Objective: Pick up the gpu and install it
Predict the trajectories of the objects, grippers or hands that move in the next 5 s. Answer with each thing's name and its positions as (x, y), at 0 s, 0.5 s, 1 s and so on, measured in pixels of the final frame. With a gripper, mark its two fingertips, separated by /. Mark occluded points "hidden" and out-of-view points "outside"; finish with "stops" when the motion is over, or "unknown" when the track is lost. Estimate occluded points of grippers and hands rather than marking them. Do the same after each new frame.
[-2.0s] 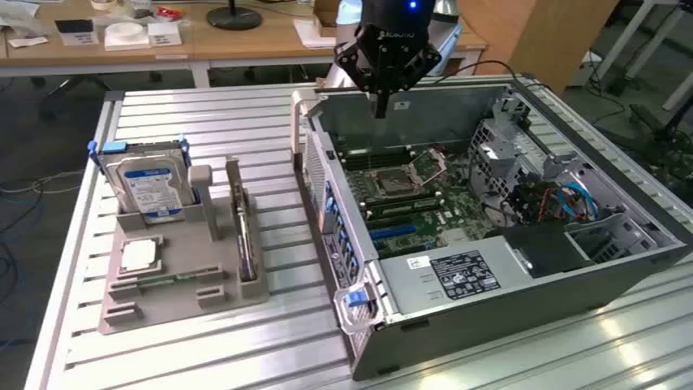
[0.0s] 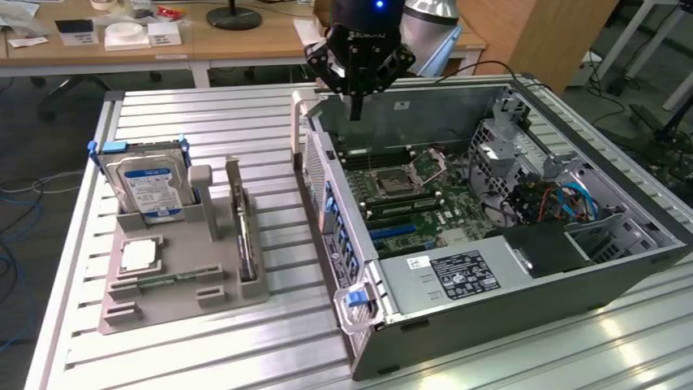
gripper: (352, 116)/(352, 116) (342, 116)/(342, 116) (333, 117)/(332, 117) (324, 118)/(323, 118) (316, 119)/(316, 119) (309, 119)/(308, 119) (301, 120)/(300, 120) (294, 121)/(294, 121) (288, 122)/(288, 122) (281, 123)/(280, 123) (272, 124)/(271, 124)

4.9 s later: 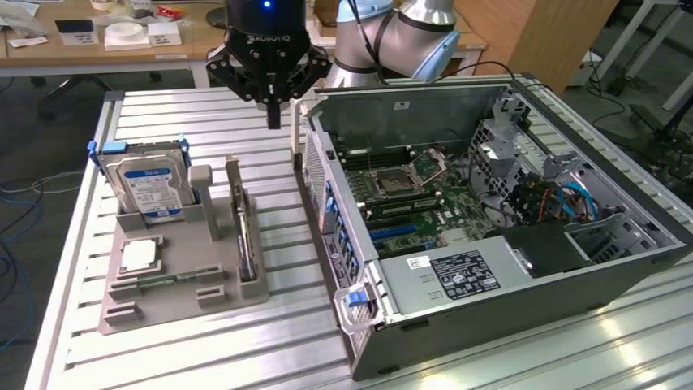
gripper: (274, 123)/(273, 123) (264, 124)/(263, 124) (254, 125)/(254, 125) (246, 126)/(246, 126) (238, 127)/(237, 127) (229, 129)/(229, 129) (220, 130)/(220, 130) stops

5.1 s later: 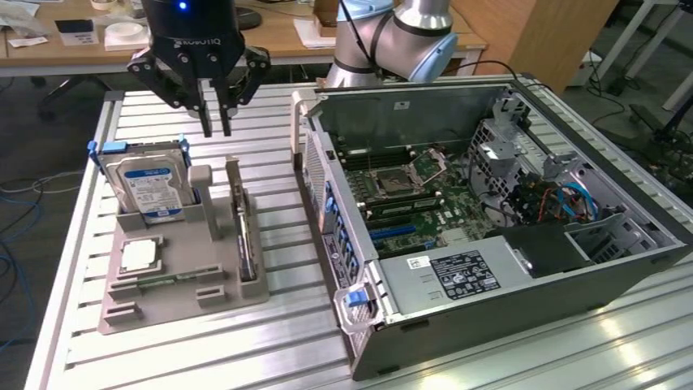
gripper: (223, 130)/(213, 131) (233, 129)/(201, 130) (239, 129)/(195, 131) (239, 134)/(195, 138) (240, 143)/(196, 148) (241, 152)/(197, 156) (243, 161)/(199, 166) (245, 167)/(201, 172) (250, 170)/(208, 175) (252, 175)/(210, 180) (252, 181)/(211, 186)

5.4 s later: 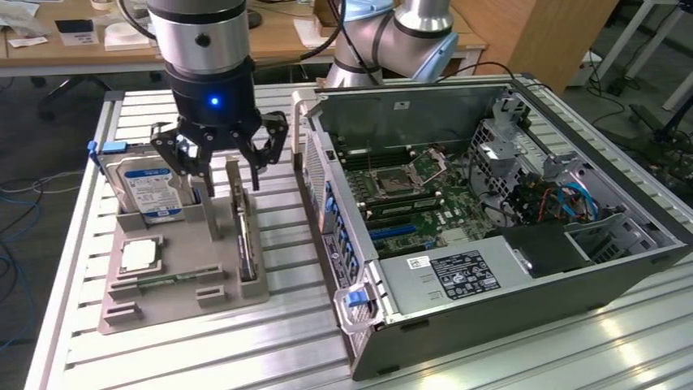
gripper: (252, 185)/(212, 190) (253, 189)/(213, 195) (256, 194)/(211, 200) (257, 199)/(212, 206) (257, 203)/(213, 211) (257, 207)/(214, 215) (258, 212)/(215, 219) (258, 214)/(216, 222) (258, 215)/(216, 222) (258, 218)/(217, 226) (259, 222)/(218, 230)

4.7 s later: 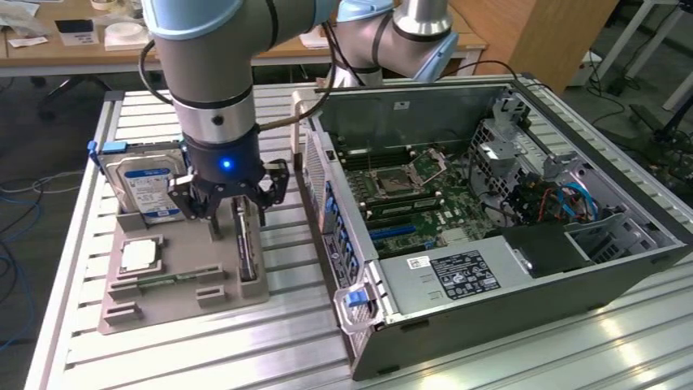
gripper: (259, 220)/(217, 228) (259, 223)/(218, 231) (259, 223)/(218, 231) (259, 225)/(218, 233) (259, 229)/(219, 237) (260, 233)/(220, 240) (260, 236)/(221, 243) stops

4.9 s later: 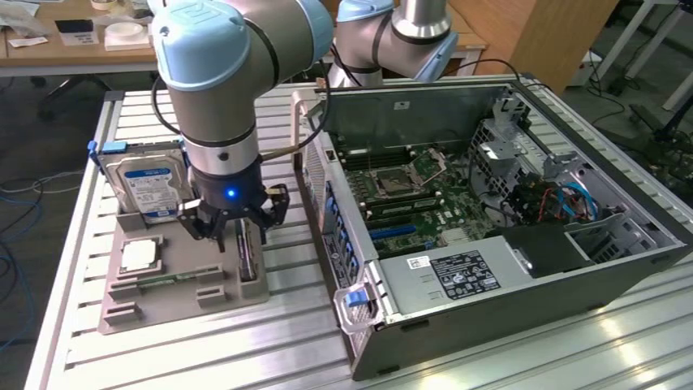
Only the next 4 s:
gripper: (260, 239)/(221, 247) (258, 241)/(225, 247) (256, 242)/(227, 247) (255, 242)/(228, 247) (253, 243)/(231, 247) stops

